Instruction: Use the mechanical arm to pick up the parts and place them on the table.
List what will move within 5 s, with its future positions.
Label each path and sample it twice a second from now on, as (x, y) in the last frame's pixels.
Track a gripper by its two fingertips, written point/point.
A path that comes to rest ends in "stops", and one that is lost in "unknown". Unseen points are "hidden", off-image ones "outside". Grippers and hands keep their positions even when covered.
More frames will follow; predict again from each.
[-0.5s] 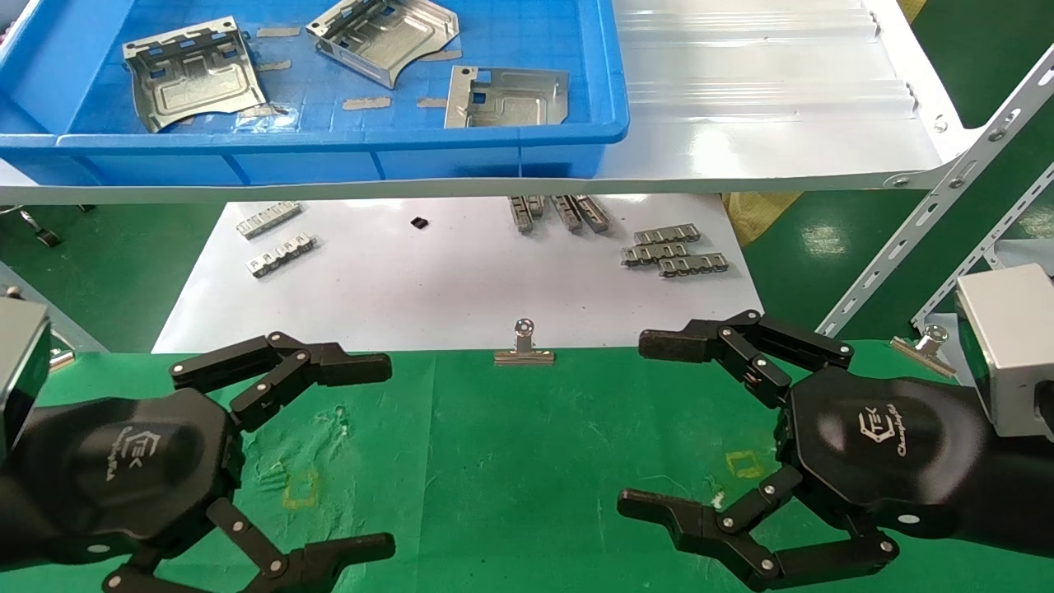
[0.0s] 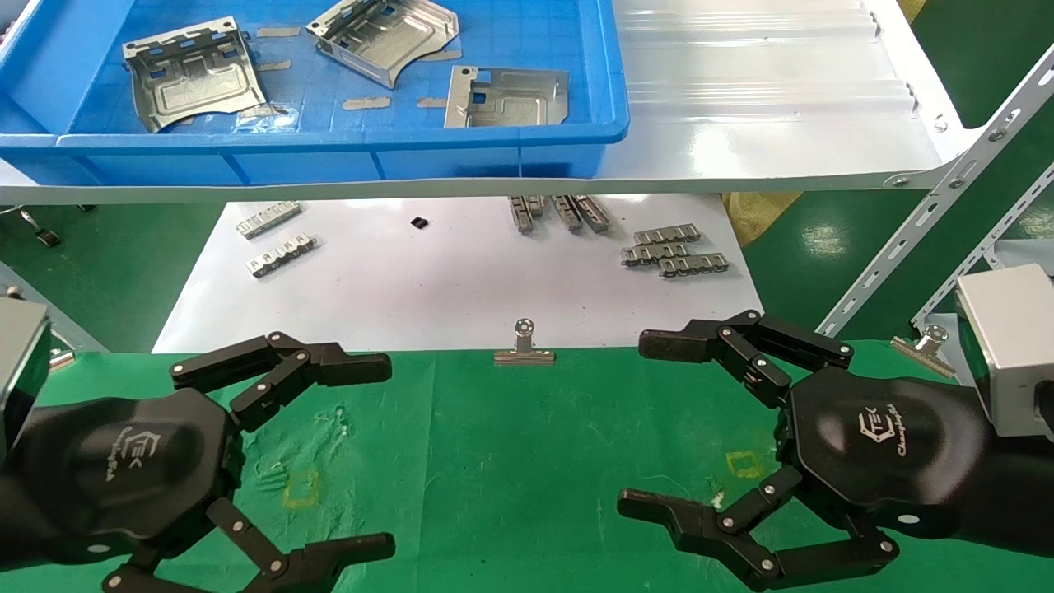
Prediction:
stamped silver metal bracket: (384, 33) (384, 33) (384, 33) (384, 33) (384, 33) (384, 33) (384, 33) (384, 33) (387, 35) (402, 35) (428, 28)
robot's left gripper: (387, 527)/(386, 382) (387, 527)/(386, 382) (387, 527)/(386, 382) (387, 527)/(386, 382) (392, 494)/(387, 353) (424, 91)/(377, 14) outside (390, 16)/outside (384, 17)/outside outside outside
robot's right gripper: (682, 482)/(687, 359) (682, 482)/(687, 359) (677, 475)/(682, 363) (664, 450)/(668, 378) (657, 423)/(659, 399) (657, 414)/(657, 408) (657, 414)/(657, 408) (657, 421)/(659, 401) (663, 448)/(667, 380) (676, 473)/(681, 364) (682, 482)/(686, 359)

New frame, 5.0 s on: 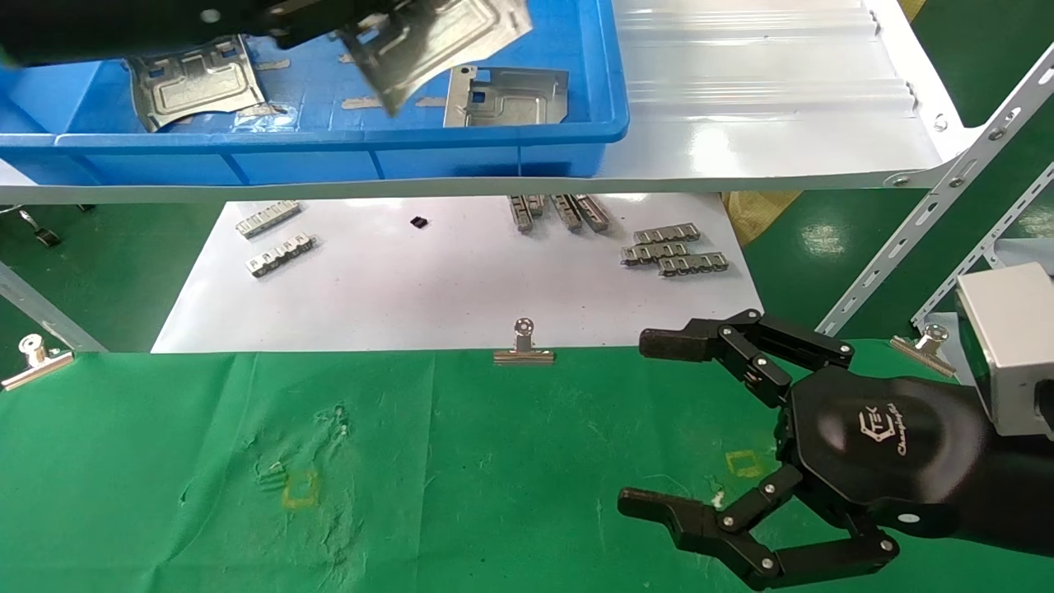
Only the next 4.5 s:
stamped silver metal bracket: (428, 28) (378, 222) (328, 416) (309, 467) (299, 481) stops
robot's left gripper: outside (368, 89)/(363, 75) (349, 350)/(349, 335) (317, 444)/(318, 432) (309, 443)/(311, 430) (321, 428)/(321, 399) (324, 430)/(317, 372) (342, 433)/(331, 355) (365, 432)/(353, 345) (379, 448)/(368, 345)

